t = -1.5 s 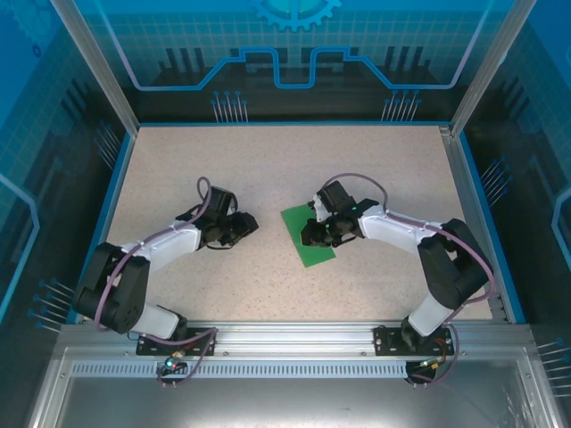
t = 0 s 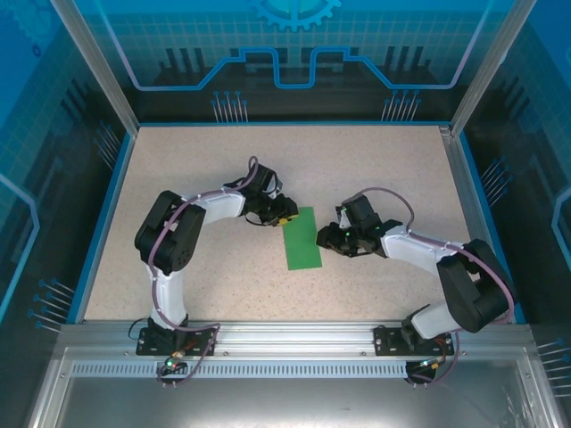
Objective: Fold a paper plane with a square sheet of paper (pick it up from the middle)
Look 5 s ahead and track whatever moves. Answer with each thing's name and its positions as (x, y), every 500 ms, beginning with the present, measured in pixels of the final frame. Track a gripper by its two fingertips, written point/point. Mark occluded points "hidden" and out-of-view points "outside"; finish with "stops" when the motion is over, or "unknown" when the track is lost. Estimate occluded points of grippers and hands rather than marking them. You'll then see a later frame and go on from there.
robot's left gripper: (290, 220)/(297, 216) (287, 223)/(294, 219) (286, 224)/(293, 220) (286, 224)/(293, 220) (286, 224)/(293, 220) (286, 224)/(293, 220) (286, 224)/(293, 220) (286, 224)/(293, 220) (286, 224)/(293, 220) (287, 224)/(295, 219) (279, 234)/(289, 230)
robot's right gripper: (318, 242)/(325, 244) (315, 249)/(323, 252) (315, 251)/(321, 254) (307, 244)/(313, 247) (308, 234)/(316, 236) (308, 239)/(316, 241) (305, 237)/(314, 241) (304, 231)/(311, 236) (301, 224)/(309, 228) (306, 232)/(307, 233) (310, 241)/(310, 242)

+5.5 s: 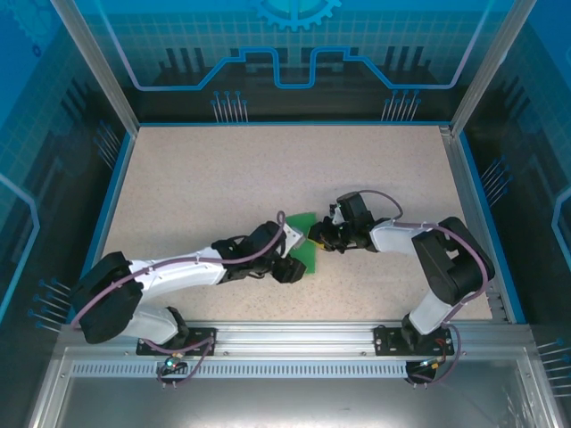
robot's left gripper: (290, 260)/(303, 269) (298, 264)/(311, 282) (300, 262)/(312, 279) (307, 265)/(307, 265) (301, 258)/(301, 258) (298, 257)/(299, 258) (295, 258)/(295, 258) (291, 257)/(291, 257) (289, 253)/(290, 253) (287, 254)/(287, 254) (285, 254)/(286, 254)
robot's right gripper: (308, 238)/(311, 241) (305, 235)/(309, 238) (305, 236)/(309, 239) (307, 237)/(311, 240) (317, 233)/(324, 237) (307, 220)/(309, 221) (304, 233)/(305, 234) stops

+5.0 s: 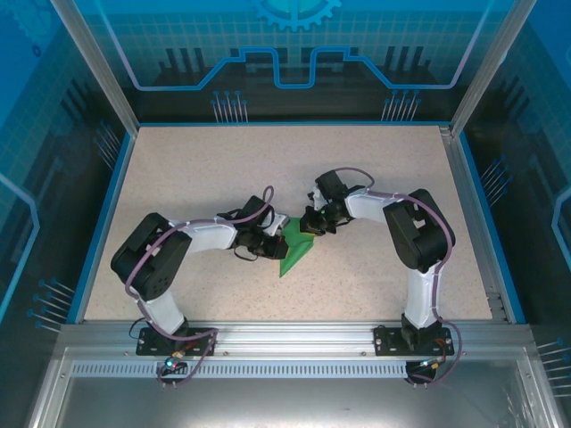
robot's right gripper: (302, 232)/(303, 233) (301, 232)/(303, 233) (301, 233)/(303, 233) (301, 232)/(303, 233) (301, 233)/(303, 233) (301, 232)/(304, 233) (301, 231)/(304, 232) (313, 237)/(313, 237) (293, 267)/(293, 267) (286, 267)/(286, 267) (286, 270)/(286, 270)

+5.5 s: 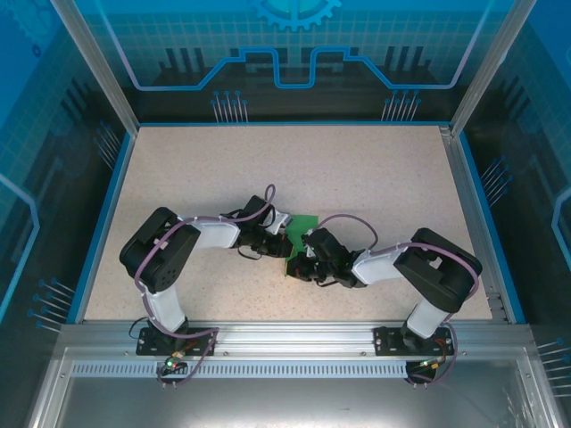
robot's right gripper: (287, 270)/(287, 270) (286, 273)/(286, 273) (296, 258)/(296, 258) (294, 259)/(294, 259) (296, 260)/(296, 260) (304, 249)/(304, 249) (307, 251)/(307, 251) (313, 246)/(313, 246) (317, 241)/(318, 242) (317, 243)/(317, 243) (308, 239)/(309, 240)

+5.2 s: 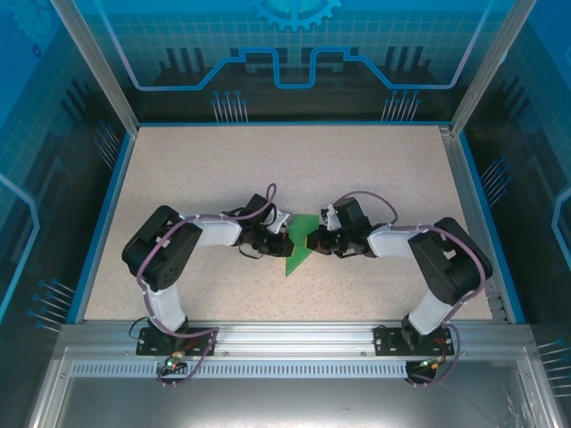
robot's left gripper: (291, 253)/(293, 254) (278, 248)/(290, 249) (298, 258)/(301, 257) (299, 268)/(302, 268) (290, 273)/(293, 272) (289, 265)/(292, 264) (292, 264)/(293, 264) (292, 264)/(292, 264) (292, 263)/(292, 263) (287, 263)/(290, 262) (290, 245)/(295, 245)
robot's right gripper: (306, 245)/(306, 245) (306, 249)/(306, 249) (306, 249)/(306, 249) (306, 249)/(306, 249) (306, 249)/(306, 249) (306, 249)/(306, 249) (306, 247)/(307, 247) (300, 252)/(300, 252) (313, 244)/(313, 244) (321, 230)/(327, 233) (312, 234)/(320, 238)

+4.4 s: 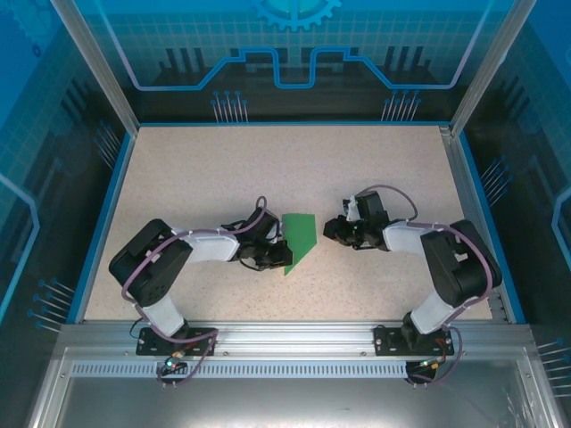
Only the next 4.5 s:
robot's left gripper: (289, 263)/(291, 263) (289, 247)/(294, 246) (286, 248)/(290, 247) (284, 248)/(291, 247) (283, 254)/(293, 254) (288, 254)/(302, 255) (292, 263)/(311, 270) (282, 257)/(301, 263) (282, 260)/(294, 265) (283, 261)/(295, 265)
robot's right gripper: (323, 232)/(327, 234) (313, 234)/(321, 238) (309, 237)/(318, 241) (301, 227)/(308, 231) (302, 224)/(303, 225) (312, 233)/(312, 233) (305, 224)/(308, 226) stops

